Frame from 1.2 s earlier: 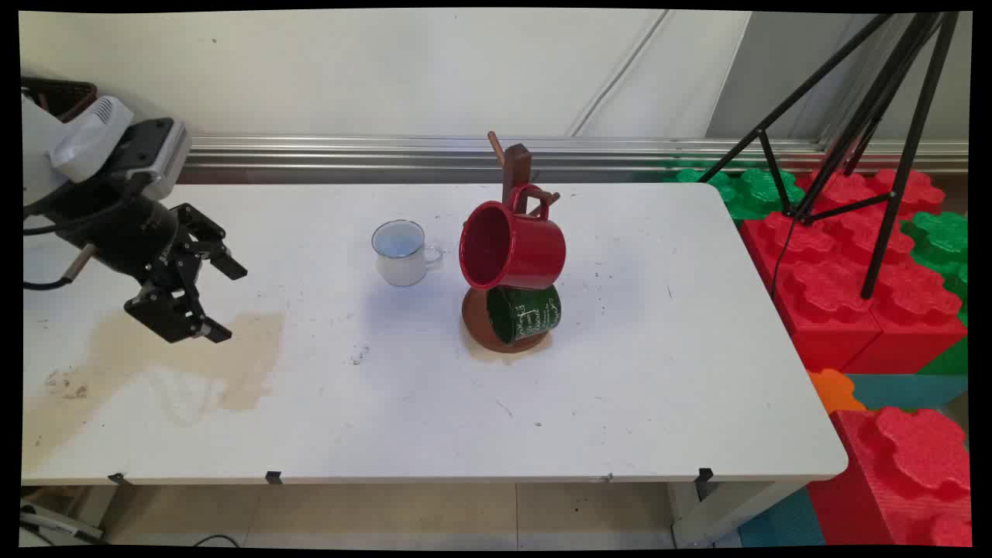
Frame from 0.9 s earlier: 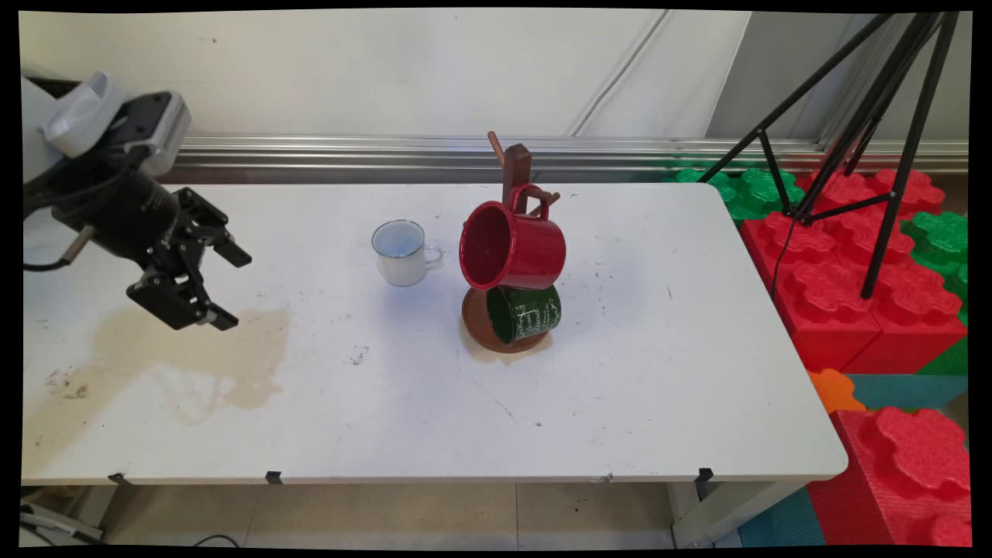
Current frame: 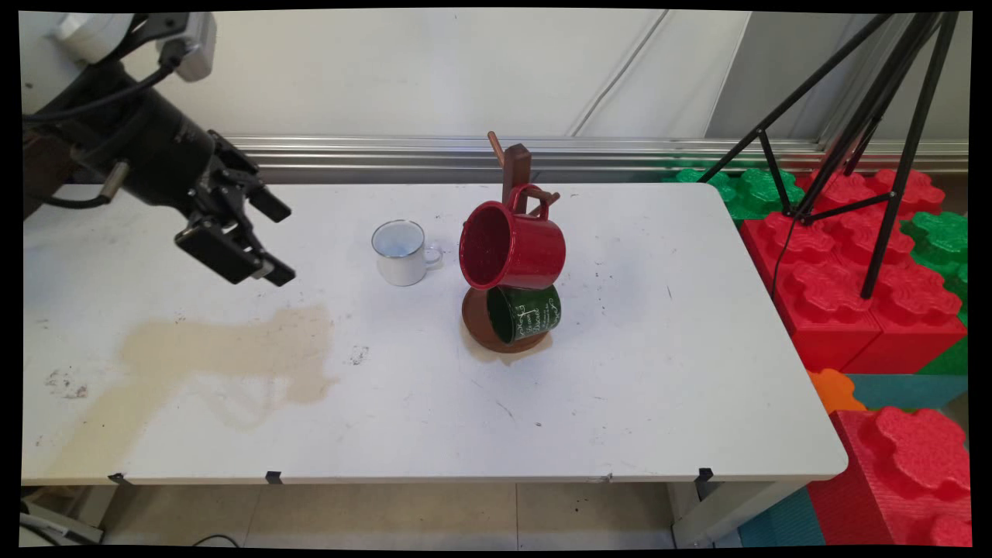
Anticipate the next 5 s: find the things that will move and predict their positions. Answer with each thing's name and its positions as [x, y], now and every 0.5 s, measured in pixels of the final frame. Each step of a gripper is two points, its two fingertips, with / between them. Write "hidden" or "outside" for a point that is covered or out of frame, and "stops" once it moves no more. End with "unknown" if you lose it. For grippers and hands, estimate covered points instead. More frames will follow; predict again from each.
robot gripper: [291, 277]/[288, 214] [341, 275]/[329, 210] [388, 276]/[368, 211] [435, 273]/[409, 210] [482, 270]/[449, 209] [519, 272]/[488, 226] [542, 281]/[506, 240] [546, 283]/[512, 247] [535, 274]/[517, 253] [535, 272]/[526, 258] [550, 278]/[541, 264]

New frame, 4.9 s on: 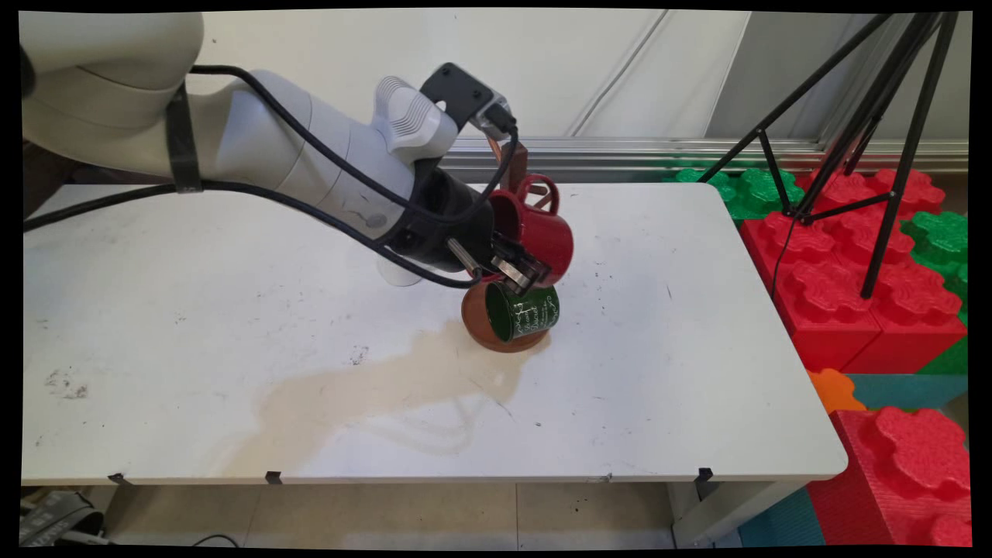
red mug: [522, 236] [546, 245] [515, 258] [431, 250] [373, 245] [334, 244] [296, 243] [304, 256] [312, 264] [319, 269] [323, 275]
robot gripper: [544, 274]/[536, 260] [565, 287]/[556, 272] [527, 305]/[522, 289] [434, 297]/[432, 283] [370, 289]/[370, 276] [328, 285]/[329, 274] [285, 281]/[288, 271] [290, 290]/[293, 282] [298, 294]/[302, 286] [304, 298]/[307, 290] [307, 303]/[310, 294]

